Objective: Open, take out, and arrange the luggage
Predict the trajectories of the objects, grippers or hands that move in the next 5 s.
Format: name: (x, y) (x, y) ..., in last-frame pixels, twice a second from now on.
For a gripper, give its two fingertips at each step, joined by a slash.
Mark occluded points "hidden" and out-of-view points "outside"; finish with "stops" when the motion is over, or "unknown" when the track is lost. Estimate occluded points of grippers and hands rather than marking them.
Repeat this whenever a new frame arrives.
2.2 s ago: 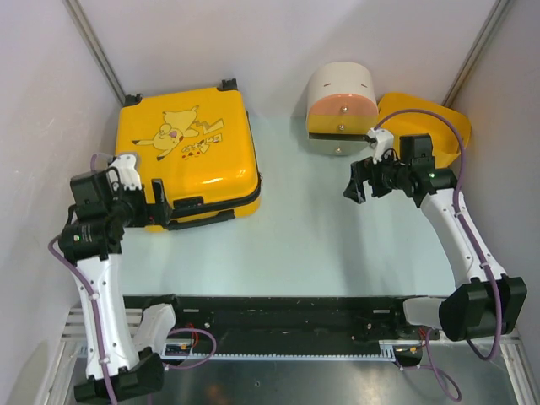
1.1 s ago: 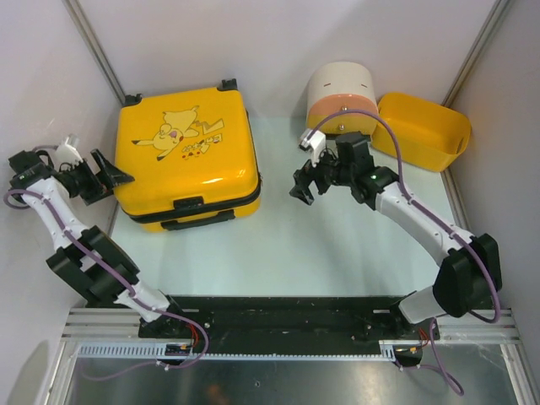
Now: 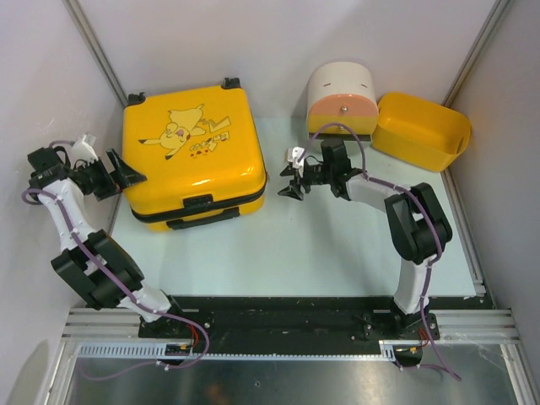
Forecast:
yellow Pikachu suitcase: (193, 156) (193, 156) (193, 156) (193, 156) (194, 156) (197, 156) (200, 157) (202, 157) (209, 158) (220, 159) (225, 161)
robot's left gripper: (127, 187)/(146, 178) (127, 187)/(146, 177) (127, 186)/(146, 177) (128, 186)/(146, 178) (129, 187)/(148, 179) (132, 188)/(152, 182) (138, 188)/(161, 183) (141, 191)/(161, 186) (150, 191)/(169, 186) (177, 200)/(196, 199) (134, 131)/(154, 121)
robot's right gripper: (277, 194)/(279, 176) (266, 185)/(267, 174) (264, 185)/(265, 179) (266, 182)/(266, 182) (267, 194)/(267, 194) (263, 197)/(263, 197) (273, 194)/(273, 194) (265, 202)/(265, 202) (262, 203)/(262, 203) (292, 197)/(292, 197) (293, 197)/(293, 197)

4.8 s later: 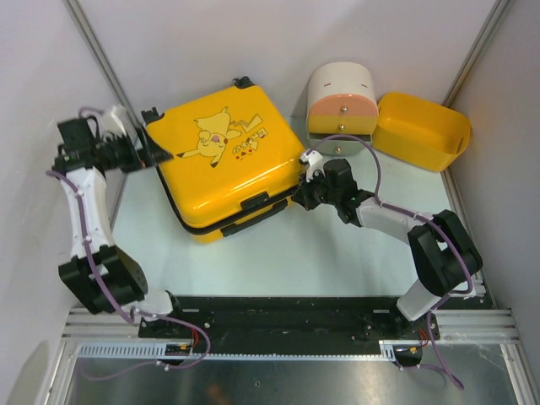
yellow Pikachu suitcase: (225, 161) (225, 161) (225, 161) (225, 161) (221, 162) (214, 164) (207, 165) stops
robot's left gripper: (153, 163)/(172, 157) (125, 122)/(144, 108) (140, 119)/(157, 104) (154, 115)/(167, 102) (143, 122)/(150, 114) (132, 141)/(139, 131) (111, 168)/(119, 153) (120, 167)/(148, 167) (190, 194)/(202, 224) (205, 203)/(209, 231) (208, 200)/(212, 226)
robot's right gripper: (293, 197)/(293, 197) (292, 197)/(292, 197) (293, 197)/(293, 197) (294, 196)/(294, 196) (291, 199)/(291, 199) (270, 218)/(270, 218) (276, 179)/(276, 179) (279, 181)/(279, 181) (276, 189)/(276, 189) stops

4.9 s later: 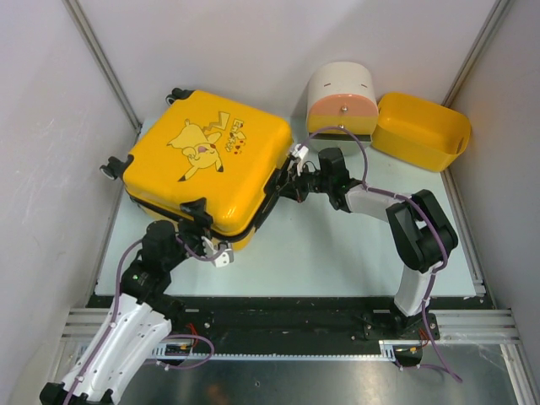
robot's left gripper: (207, 201)/(211, 227) (210, 194)/(219, 222) (213, 191)/(223, 219) (179, 176)/(201, 199) (105, 126)/(131, 126) (118, 161)/(136, 157) (109, 166)/(129, 164) (117, 175)/(143, 173) (121, 176)/(146, 174) (122, 176)/(147, 174) (135, 193)/(153, 193)
robot's right gripper: (276, 193)/(276, 193) (275, 200)/(275, 200) (255, 234)/(255, 234) (258, 232)/(258, 232) (261, 226)/(261, 226) (257, 215)/(257, 215) (269, 185)/(269, 185) (274, 210)/(278, 195) (263, 223)/(266, 211) (261, 223)/(261, 220) (261, 220)/(261, 220)

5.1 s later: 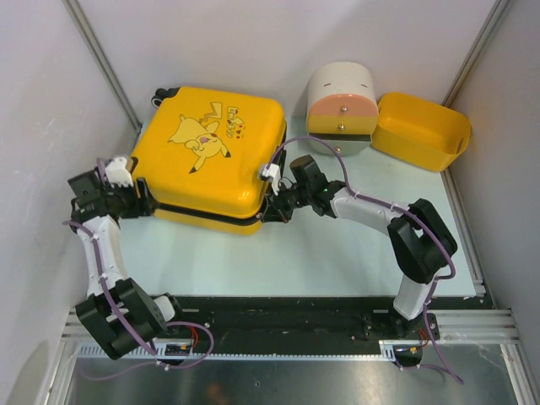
yellow Pikachu suitcase: (208, 159) (210, 156) (220, 153) (220, 153) (221, 153) (229, 162) (226, 160) (215, 158) (205, 155) (199, 147) (205, 146)
robot's left gripper: (140, 204)/(157, 203) (130, 194)/(158, 202) (118, 177)/(139, 200) (129, 174)/(141, 199) (140, 174)/(144, 191) (146, 183)/(151, 198) (149, 196)/(158, 210) (162, 212)/(173, 221) (185, 218)/(196, 226) (210, 206)/(220, 211) (247, 199)/(257, 197)
robot's right gripper: (262, 219)/(262, 219) (276, 212)/(276, 212) (295, 195)/(295, 195) (296, 194)/(296, 194) (296, 194)/(296, 194) (293, 220)/(293, 220) (269, 207)/(269, 207) (241, 193)/(241, 193) (224, 221)/(224, 221) (241, 200)/(241, 200) (261, 197)/(261, 197)

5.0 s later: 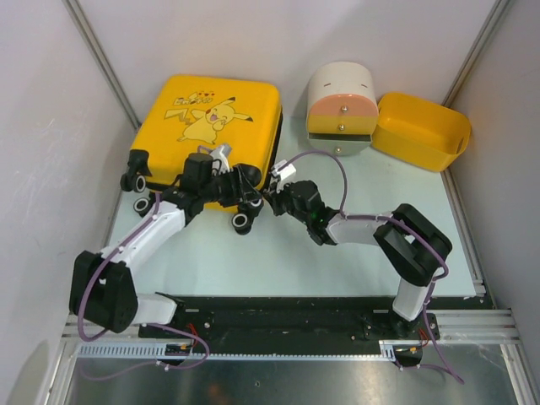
robot's left gripper: (249, 198)/(260, 195) (167, 159)/(195, 160) (128, 180)/(156, 186) (110, 164)/(138, 175) (126, 178)/(144, 185) (131, 191)/(131, 191) (167, 205)/(167, 205) (116, 170)/(147, 171) (118, 179)/(145, 181) (132, 179)/(145, 181) (136, 184)/(148, 184)
robot's right gripper: (263, 195)/(263, 195) (266, 192)/(266, 192) (267, 197)/(267, 197) (266, 198)/(266, 198) (259, 188)/(259, 188) (264, 181)/(264, 181) (257, 195)/(257, 195) (258, 197)/(258, 197) (258, 199)/(258, 199) (255, 203)/(255, 203) (246, 208)/(246, 208)

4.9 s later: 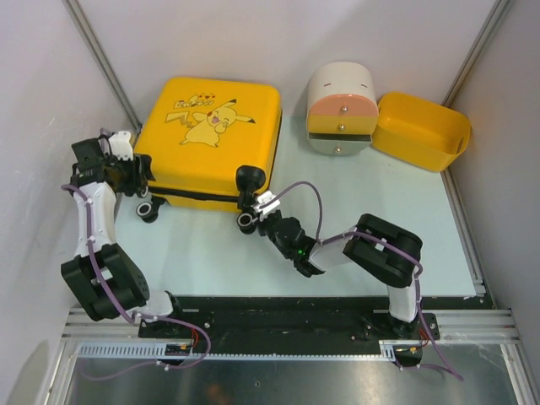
yellow Pikachu suitcase: (208, 146) (209, 147) (210, 147) (211, 147) (212, 148) (215, 150) (218, 152) (218, 152) (218, 152) (235, 163) (241, 167)
robot's left gripper: (135, 183)/(147, 183) (137, 183)/(150, 183) (144, 189)/(158, 189) (146, 190)/(159, 190) (147, 190)/(160, 190) (157, 198)/(170, 197) (156, 208)/(183, 205) (145, 191)/(173, 187) (140, 177)/(168, 172) (133, 167)/(162, 162) (135, 137)/(158, 133)
robot's right gripper: (252, 208)/(252, 208) (224, 202)/(224, 202) (204, 202)/(204, 202) (193, 205)/(193, 205) (180, 227)/(195, 206) (254, 186)/(278, 167) (279, 195)/(301, 178) (262, 195)/(284, 178) (269, 191)/(285, 180) (305, 200)/(317, 185) (319, 193)/(331, 173)

